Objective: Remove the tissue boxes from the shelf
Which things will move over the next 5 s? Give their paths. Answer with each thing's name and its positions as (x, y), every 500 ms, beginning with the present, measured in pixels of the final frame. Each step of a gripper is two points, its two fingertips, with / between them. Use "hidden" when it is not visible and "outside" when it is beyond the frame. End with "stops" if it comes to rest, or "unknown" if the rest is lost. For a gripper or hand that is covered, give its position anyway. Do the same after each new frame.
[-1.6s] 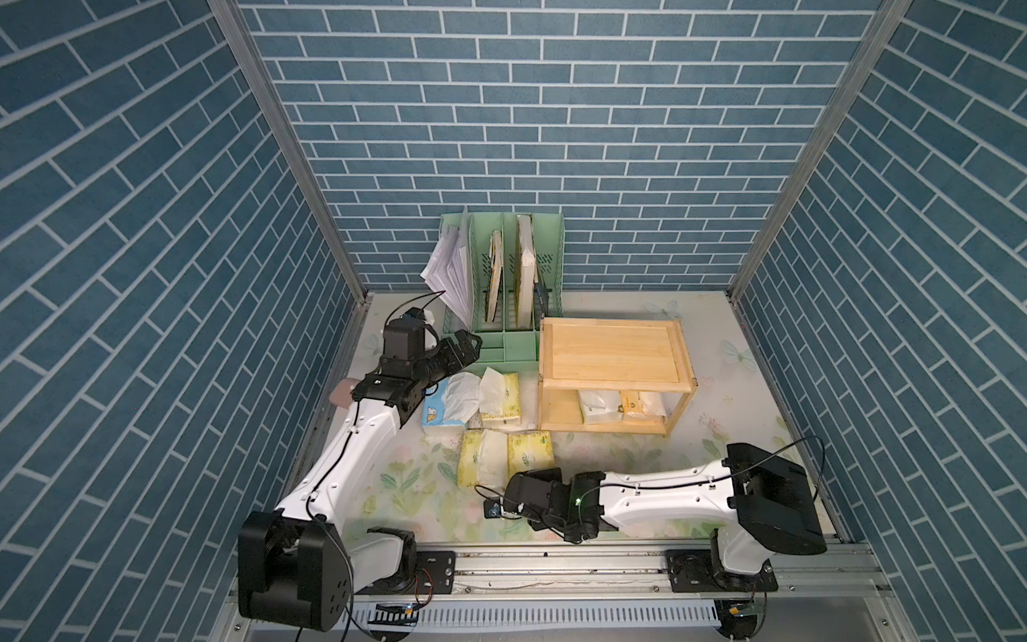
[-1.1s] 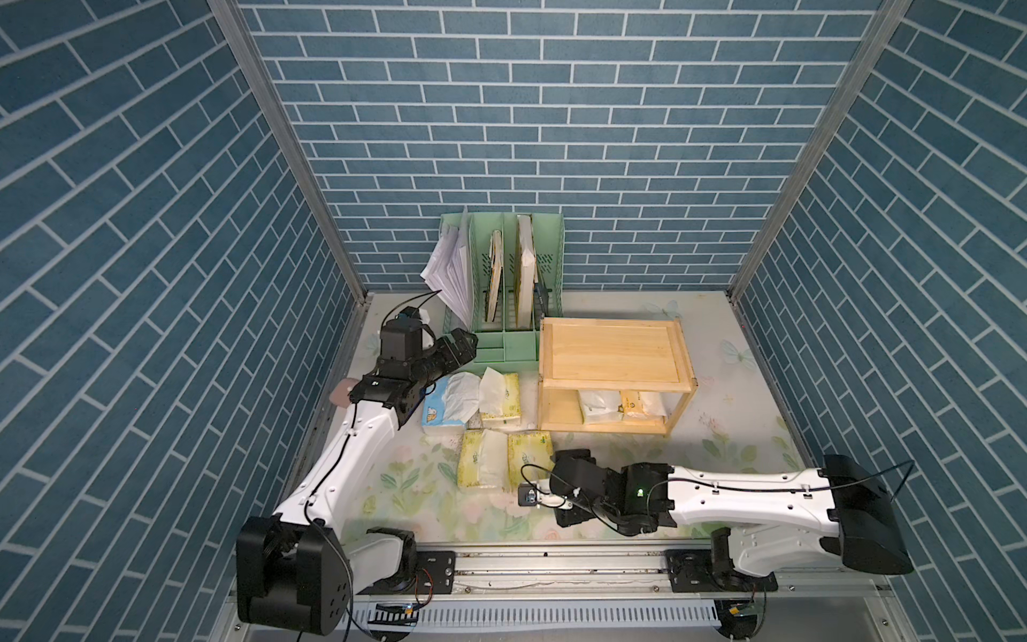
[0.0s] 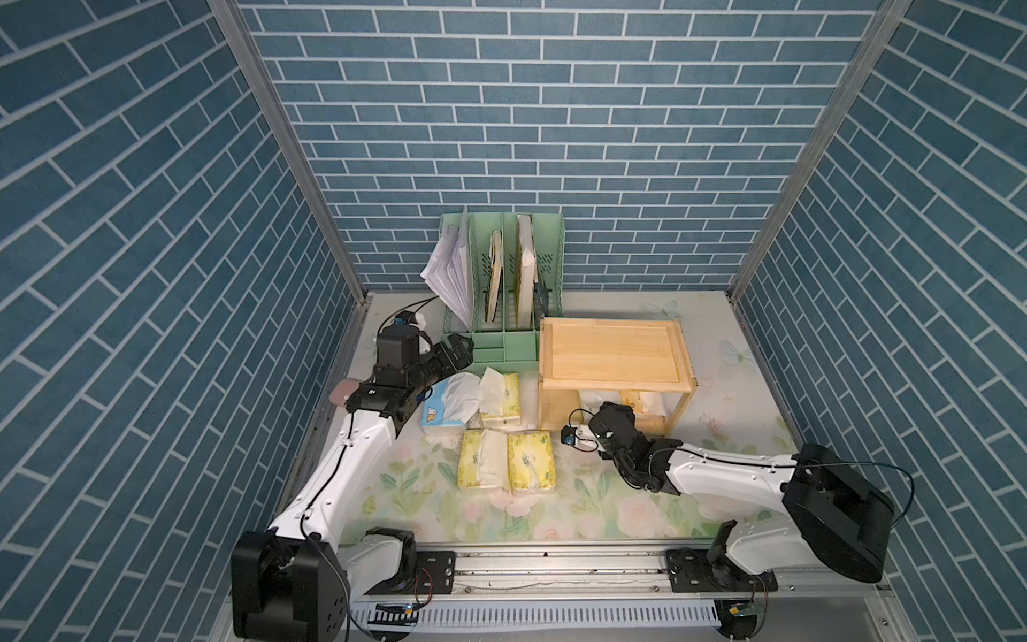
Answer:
white tissue pack: (600, 403) (600, 403) (600, 403) (597, 405) (589, 416) (585, 441) (585, 456) stops
robot's left gripper: (439, 359)/(471, 342) (443, 360)/(474, 343) (445, 360)/(477, 344) (451, 390)/(482, 377) (473, 411)/(507, 415) (472, 414)/(508, 422) (468, 411)/(505, 420) stops
robot's right gripper: (606, 428)/(607, 403) (602, 423)/(603, 403) (599, 417)/(599, 410) (600, 419)/(600, 417) (587, 429)/(587, 428) (588, 466)/(588, 464) (587, 484)/(587, 483) (582, 488)/(581, 477) (593, 487)/(594, 456) (643, 454)/(645, 430) (648, 431)/(650, 411)

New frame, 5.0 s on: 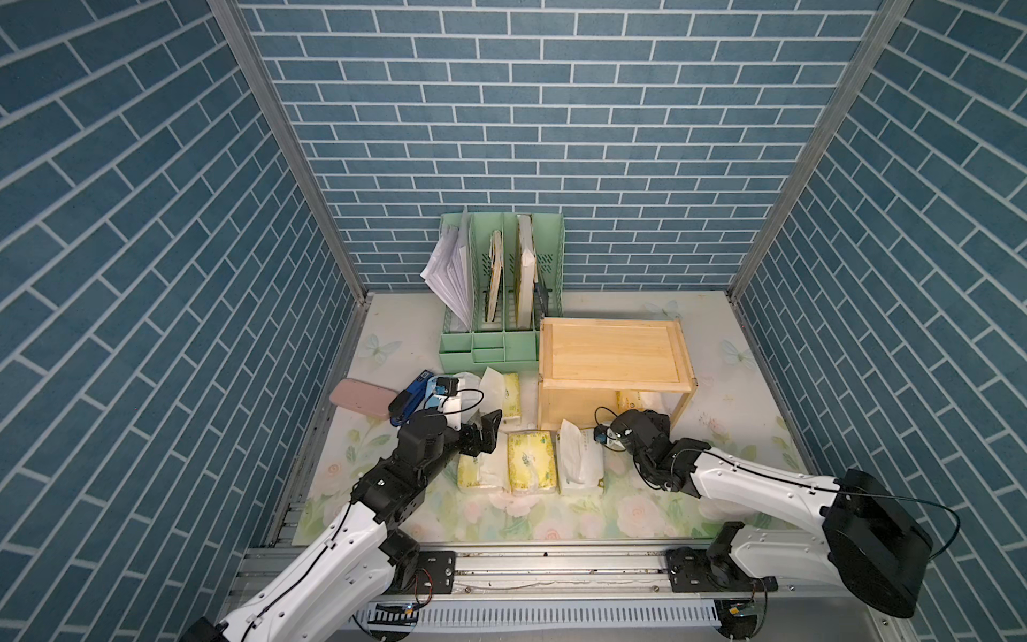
orange tissue pack: (642, 403) (642, 403) (642, 403) (641, 406) (640, 408) (638, 420) (634, 438) (631, 456) (628, 462) stops
robot's left gripper: (462, 406)/(501, 413) (462, 405)/(501, 412) (462, 405)/(501, 412) (462, 404)/(501, 412) (461, 404)/(500, 411) (460, 404)/(500, 411) (459, 404)/(499, 411) (459, 405)/(499, 412) (459, 405)/(499, 412) (456, 401)/(497, 407) (424, 364)/(470, 359)
robot's right gripper: (648, 431)/(650, 411) (644, 422)/(645, 409) (642, 418)/(642, 416) (643, 416)/(643, 414) (643, 417)/(644, 415) (649, 441)/(649, 439) (644, 452)/(644, 450) (637, 467)/(637, 465) (630, 483)/(630, 468) (625, 482)/(628, 443) (590, 407)/(614, 360)

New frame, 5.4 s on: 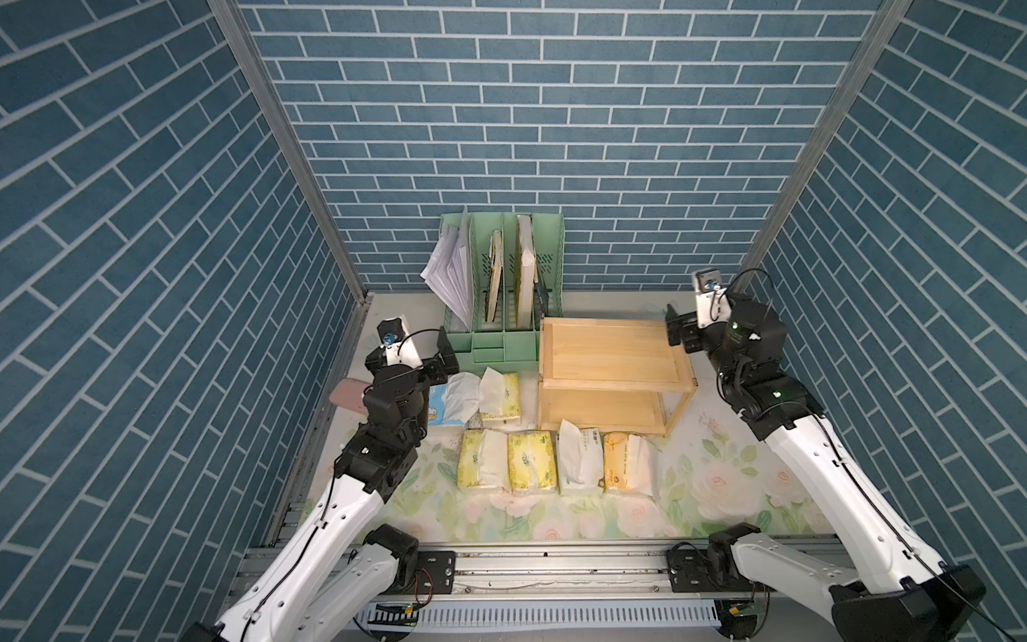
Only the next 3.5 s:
robot's left gripper: (392, 338)/(442, 329) (353, 375)/(400, 354) (346, 393)/(391, 369) (342, 409)/(386, 384) (341, 423)/(383, 398) (360, 397)/(403, 382) (371, 387)/(415, 377) (381, 387)/(423, 379)
robot's right gripper: (669, 306)/(721, 293) (734, 356)/(782, 372) (710, 386)/(754, 403) (699, 384)/(742, 395) (691, 371)/(735, 379) stops

